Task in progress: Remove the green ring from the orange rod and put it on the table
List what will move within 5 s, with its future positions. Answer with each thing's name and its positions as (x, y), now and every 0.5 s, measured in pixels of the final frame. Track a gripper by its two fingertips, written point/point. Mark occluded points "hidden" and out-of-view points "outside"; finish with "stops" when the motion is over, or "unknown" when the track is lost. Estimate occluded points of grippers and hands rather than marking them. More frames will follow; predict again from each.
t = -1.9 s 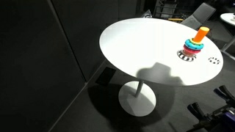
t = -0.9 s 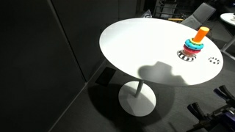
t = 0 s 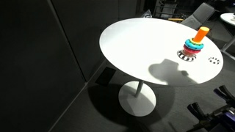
gripper: outside/(219, 11) outside/(212, 22) (233, 30)/(210, 30) (231, 33)/(209, 33) (230, 33)/(208, 33) (218, 38)/(198, 36) (217, 41)/(197, 40) (216, 44)/(196, 44) (212, 44)/(194, 43) (210, 42)/(191, 41) (209, 43)/(191, 41)

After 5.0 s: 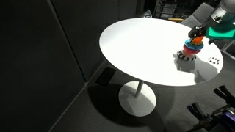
gripper: (209, 43)/(191, 41) (205, 43)/(191, 42) (204, 42)/(192, 41) (206, 38)/(194, 36) (209, 32)/(196, 29) (211, 29)/(197, 26) (215, 32)/(196, 29) (215, 37)/(196, 34) (213, 39)/(194, 37) (212, 40)/(194, 37) (210, 41)/(192, 38)

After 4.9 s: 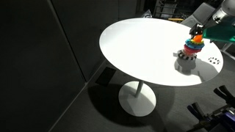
green ring: (197, 41) (197, 41) (199, 41) (199, 40) (199, 36) (202, 28) (203, 22) (197, 24) (193, 34) (188, 45) (165, 63)
gripper: (210, 41)/(192, 38) (208, 43)/(191, 40) (204, 42)/(192, 40) (205, 42)/(192, 39) (205, 38)/(193, 35) (208, 30)/(195, 27) (209, 24)/(197, 20) (203, 27)/(190, 22) (198, 37)/(186, 32) (199, 44)/(185, 40) (202, 46)/(185, 43)

